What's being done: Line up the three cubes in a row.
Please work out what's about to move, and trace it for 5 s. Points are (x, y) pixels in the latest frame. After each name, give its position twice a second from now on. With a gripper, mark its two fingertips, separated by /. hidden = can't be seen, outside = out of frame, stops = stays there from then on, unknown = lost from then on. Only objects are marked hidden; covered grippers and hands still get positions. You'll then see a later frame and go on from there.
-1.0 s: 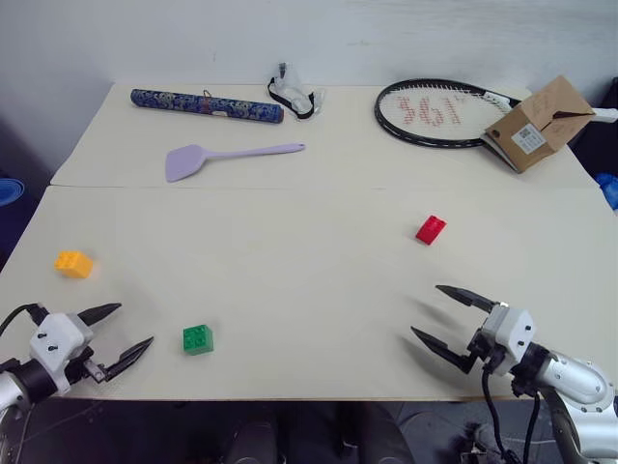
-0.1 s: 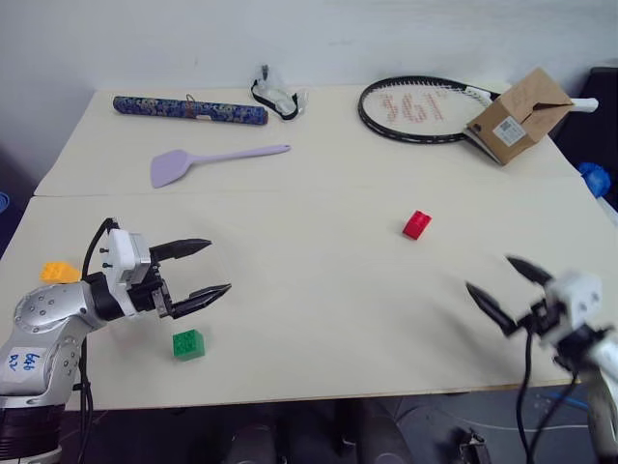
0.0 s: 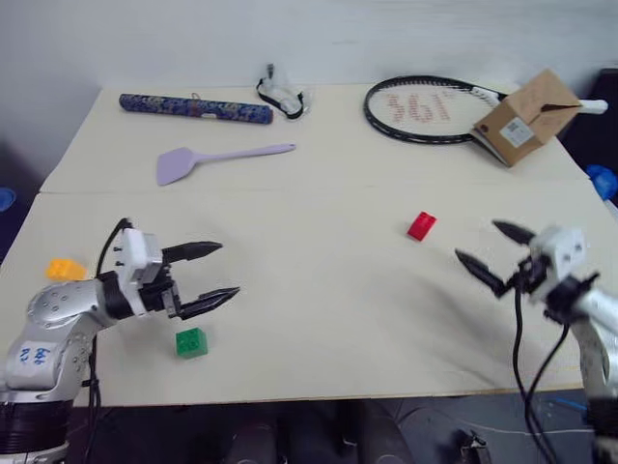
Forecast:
red toy block: (422, 226) (427, 227) (403, 232) (378, 257) (353, 281) (351, 282) (350, 282) (355, 283) (362, 283) (364, 282) (358, 281)
green toy block: (191, 343) (195, 340) (193, 341) (193, 341) (193, 341) (192, 342) (191, 344) (219, 321) (278, 279) (303, 283) (296, 280)
yellow toy block: (66, 272) (70, 267) (66, 269) (66, 268) (67, 268) (65, 270) (63, 271) (71, 266) (83, 259) (85, 257) (75, 263)
brown cardboard box: (527, 118) (534, 120) (531, 118) (531, 118) (531, 119) (530, 119) (529, 121) (538, 126) (552, 130) (553, 130) (542, 126)
left gripper: (223, 246)/(240, 288) (239, 238)/(256, 282) (241, 246)/(258, 291) (239, 249)/(256, 293) (237, 251)/(254, 295) (217, 272)/(233, 315) (201, 301)/(215, 346) (221, 297)/(230, 332) (281, 268)/(286, 291) (308, 272)/(310, 294) (277, 268)/(279, 294)
right gripper: (491, 221)/(455, 250) (435, 211)/(413, 236) (403, 218)/(396, 237) (374, 241)/(373, 266) (345, 264)/(350, 295) (362, 268)/(366, 315) (384, 284)/(385, 339) (397, 289)/(394, 345) (405, 285)/(398, 337) (413, 282)/(400, 333) (406, 289)/(397, 341)

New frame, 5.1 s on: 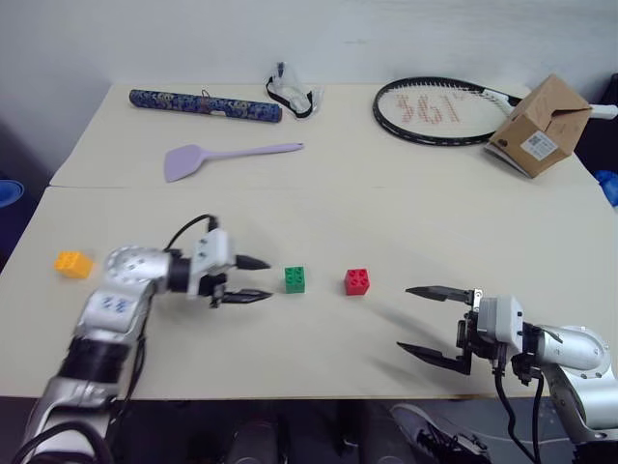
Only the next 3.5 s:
yellow toy block: (73, 264) (79, 260) (81, 258) (78, 262) (129, 241) (232, 276) (245, 276) (238, 281)
brown cardboard box: (540, 126) (546, 131) (547, 137) (535, 131) (543, 135) (542, 131) (543, 132) (536, 130)
left gripper: (271, 267)/(273, 294) (97, 293)/(124, 310) (48, 292)/(61, 294) (66, 259)/(112, 254) (123, 239)/(152, 243) (242, 267)/(243, 288) (254, 267)/(255, 288) (242, 260)/(240, 301)
right gripper: (405, 290)/(396, 342) (377, 272)/(367, 328) (364, 252)/(349, 309) (363, 257)/(347, 310) (369, 265)/(351, 317) (403, 272)/(383, 322) (425, 276)/(401, 325) (431, 266)/(410, 314)

